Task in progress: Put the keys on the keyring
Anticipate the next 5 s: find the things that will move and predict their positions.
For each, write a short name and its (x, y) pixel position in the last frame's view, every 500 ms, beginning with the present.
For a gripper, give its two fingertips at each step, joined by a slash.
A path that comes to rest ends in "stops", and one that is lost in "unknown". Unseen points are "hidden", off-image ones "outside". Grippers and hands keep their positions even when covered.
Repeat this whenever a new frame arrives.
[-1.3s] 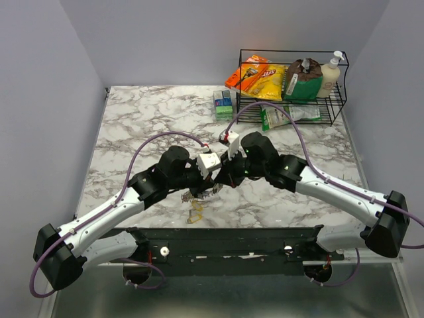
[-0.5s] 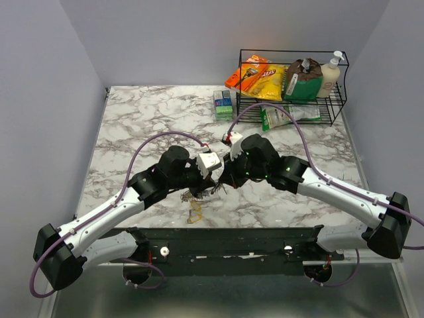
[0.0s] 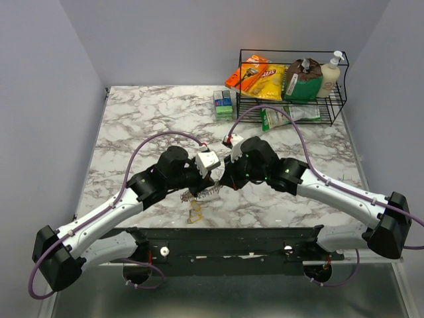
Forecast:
large metal keyring disc: (201, 189) (200, 187) (199, 184) (195, 179) (184, 172) (178, 170) stops
key with yellow tag: (195, 205) (195, 204) (194, 202) (190, 199) (178, 191) (172, 187) (170, 186) stops
robot's left gripper: (215, 183)/(215, 183) (216, 181)/(216, 181) (217, 179)/(217, 179) (206, 169)/(206, 169) (194, 158)/(194, 158) (184, 154)/(184, 154) (185, 156)/(185, 156) stops
robot's right gripper: (221, 180)/(221, 180) (220, 182)/(223, 180) (223, 186)/(237, 175) (217, 206)/(228, 192) (196, 228)/(200, 211) (185, 230)/(187, 216) (185, 223)/(185, 220) (193, 214)/(193, 214) (191, 222)/(193, 215) (191, 221)/(191, 221) (193, 211)/(193, 211)

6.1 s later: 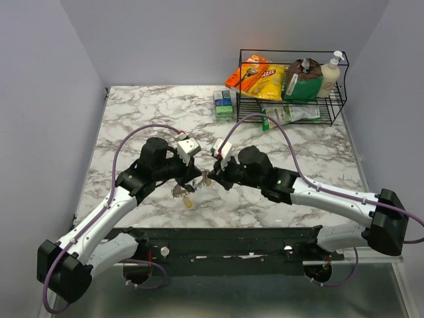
large metal keyring disc: (190, 185) (189, 185) (189, 185) (188, 185) (188, 185) (187, 185) (188, 185) (192, 185) (197, 188) stops
key with yellow tag: (207, 180) (206, 178) (205, 178) (205, 178) (205, 178) (206, 179) (204, 179) (206, 182) (209, 188) (212, 189) (213, 188)
robot's left gripper: (202, 173)/(202, 173) (202, 174)/(202, 174) (202, 174)/(202, 174) (202, 174)/(202, 174) (202, 174)/(202, 174) (201, 175)/(201, 175) (201, 175)/(201, 175) (203, 175)/(203, 175) (206, 180)/(206, 180) stops
robot's right gripper: (208, 175)/(208, 175) (204, 169)/(204, 169) (204, 171)/(204, 171) (202, 170)/(202, 170) (202, 169)/(202, 169) (205, 169)/(205, 169) (207, 173)/(210, 170) (208, 176)/(216, 162) (205, 187)/(207, 173) (205, 183)/(206, 178) (206, 179)/(206, 179)

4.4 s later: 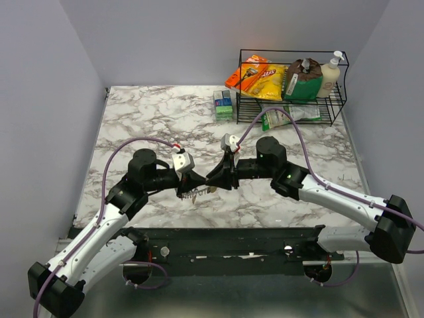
large metal keyring disc: (197, 189) (197, 189) (197, 191) (209, 195) (210, 196) (210, 197) (211, 197) (213, 195) (214, 194) (216, 193) (216, 190)
key with yellow tag: (212, 189) (213, 188) (214, 189) (218, 191) (217, 191) (217, 190) (217, 190) (217, 190) (218, 191) (222, 193) (221, 187)
key with yellow tag: (194, 198) (195, 198) (195, 199) (215, 200) (215, 201) (212, 201) (210, 201) (208, 200) (207, 200) (209, 202) (212, 205)
robot's left gripper: (207, 181)/(207, 181) (207, 180)/(207, 180) (208, 181)/(208, 181) (209, 171)/(211, 179) (211, 180)/(211, 183) (211, 183)/(211, 183) (212, 183)/(212, 183) (212, 182)/(212, 183) (214, 184)/(214, 184) (215, 181)/(215, 181) (215, 180)/(215, 180)
robot's right gripper: (205, 183)/(206, 178) (206, 180)/(206, 179) (207, 178)/(207, 178) (211, 182)/(211, 182) (211, 181)/(211, 181) (211, 182)/(211, 182) (211, 182)/(211, 182) (212, 183)/(212, 183) (213, 184)/(213, 184) (211, 186)/(213, 175) (222, 169)/(226, 156)

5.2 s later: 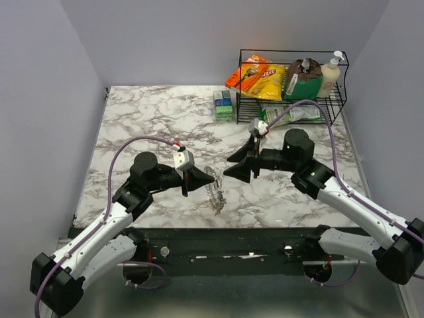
large metal keyring disc: (215, 189) (215, 188) (214, 189) (213, 190) (213, 190) (213, 190) (217, 190) (222, 187) (224, 187) (227, 187) (229, 187)
key with yellow tag: (219, 184) (219, 183) (219, 185) (218, 189) (216, 198) (214, 207) (213, 206) (209, 201) stops
key with yellow tag: (213, 206) (216, 206) (217, 208) (216, 208) (212, 208) (209, 209) (208, 203) stops
robot's left gripper: (215, 179)/(215, 179) (215, 179)/(215, 179) (215, 180)/(215, 180) (215, 181)/(215, 181) (215, 181)/(215, 181) (215, 181)/(215, 181) (218, 179)/(218, 179) (234, 176)/(234, 176) (247, 171)/(249, 175) (244, 156)/(253, 168) (212, 134)/(229, 144)
robot's right gripper: (223, 172)/(226, 160) (222, 180)/(222, 174) (221, 179)/(221, 178) (220, 181)/(220, 181) (220, 181)/(220, 181) (221, 189)/(223, 178) (227, 187)/(232, 170) (232, 188)/(239, 170) (235, 189)/(243, 172) (240, 184)/(249, 166) (246, 174)/(258, 155)

